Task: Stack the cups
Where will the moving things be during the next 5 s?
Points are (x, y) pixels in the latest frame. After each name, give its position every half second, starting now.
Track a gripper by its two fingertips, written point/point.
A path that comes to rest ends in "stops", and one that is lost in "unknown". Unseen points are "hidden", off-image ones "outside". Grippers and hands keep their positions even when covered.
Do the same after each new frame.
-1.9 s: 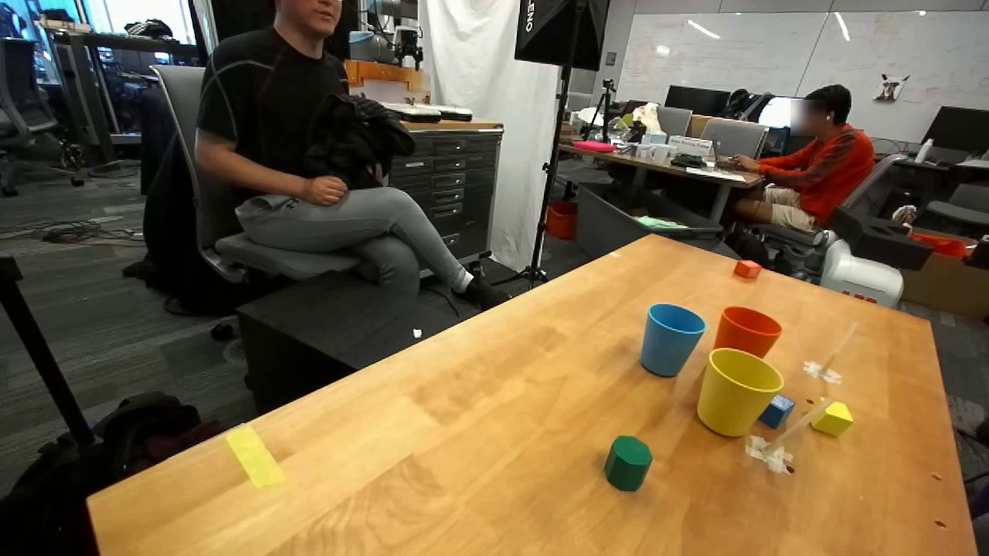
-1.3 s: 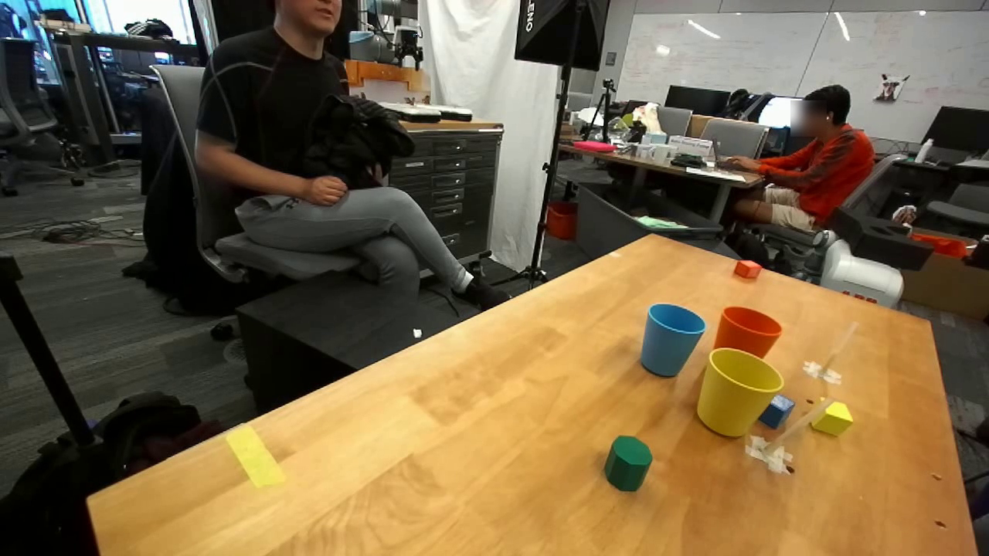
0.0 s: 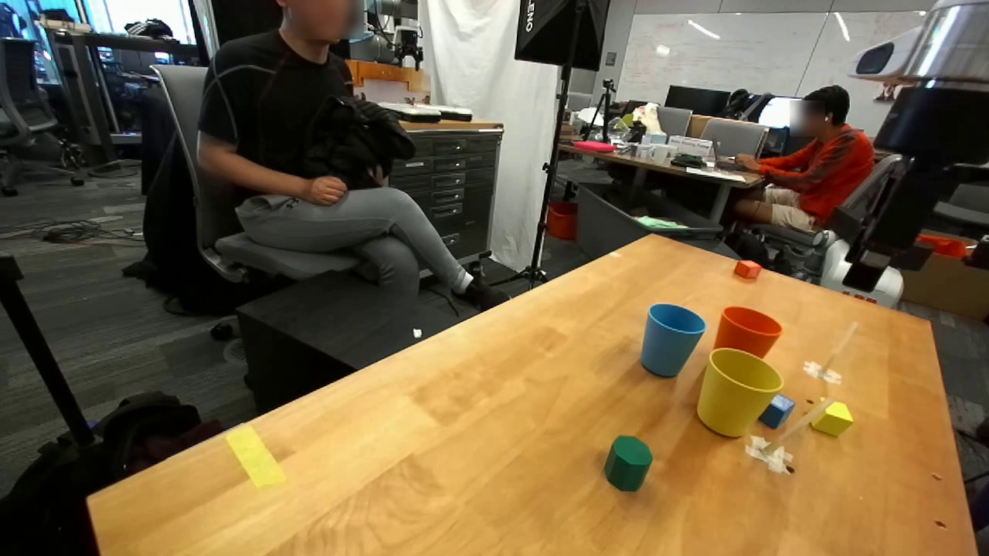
yellow cup: (739, 391) (739, 391) (739, 391) (739, 391) (736, 390) (732, 389) (730, 392) (731, 375) (732, 302) (724, 266) (706, 275)
gripper: (855, 265)/(855, 289) (812, 312)/(807, 340) (777, 334)/(768, 367) (745, 354)/(730, 389) (733, 376)/(716, 412) (722, 402)/(715, 418) (721, 402)/(720, 404) (726, 390)/(725, 392) (723, 305)/(721, 306) (715, 256)/(713, 257) (692, 280)/(690, 281)

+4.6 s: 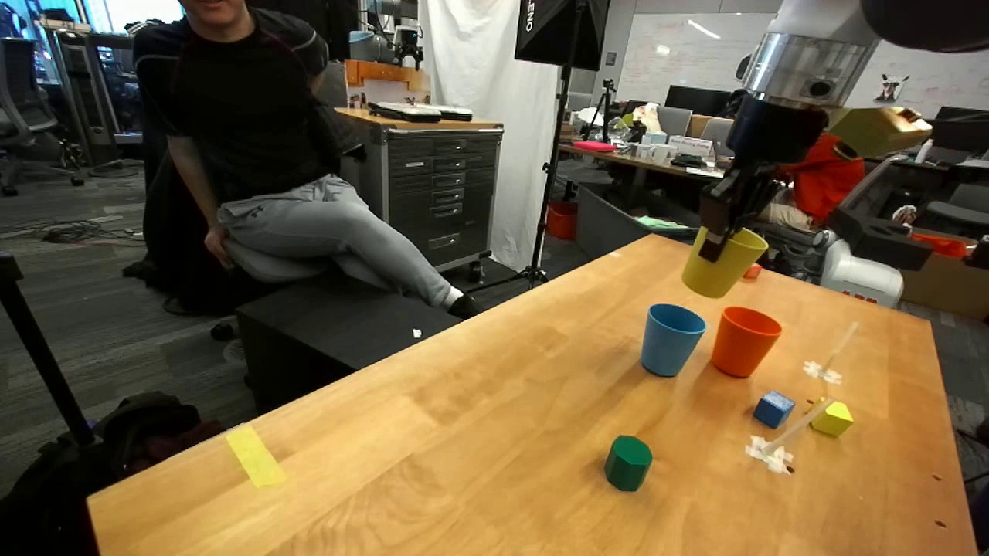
yellow cup: (722, 261) (702, 278) (683, 296) (680, 315) (672, 329) (672, 329) (673, 329) (679, 328) (688, 323) (704, 281) (725, 243)
blue cup: (671, 340) (671, 340) (671, 340) (671, 340) (671, 340) (671, 340) (671, 339) (675, 337) (684, 333) (700, 291) (720, 254)
gripper: (710, 258)/(708, 259) (688, 285)/(686, 285) (669, 293)/(667, 294) (671, 310)/(666, 312) (684, 305)/(656, 315) (694, 303)/(654, 317) (689, 322)/(658, 334) (673, 332)/(665, 336) (671, 335)/(668, 336) (685, 304)/(682, 306) (708, 243)/(705, 244)

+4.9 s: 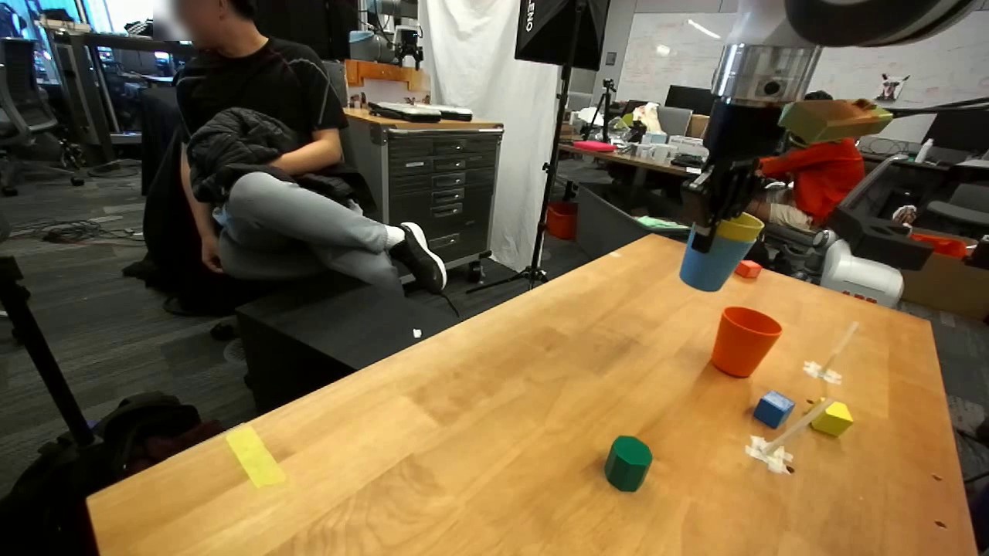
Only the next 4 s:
yellow cup: (719, 244) (766, 236) (790, 242) (788, 260) (778, 280) (766, 300) (754, 320) stops
blue cup: (714, 255) (759, 248) (783, 253) (782, 270) (772, 291) (761, 310) (749, 330) stops
gripper: (704, 250)/(701, 251) (749, 232)/(745, 233) (778, 245)/(775, 246) (776, 268)/(773, 269) (762, 283)/(759, 284) (751, 301)/(748, 302) (756, 304)/(735, 311) (761, 277)/(725, 287) (782, 216)/(760, 224)

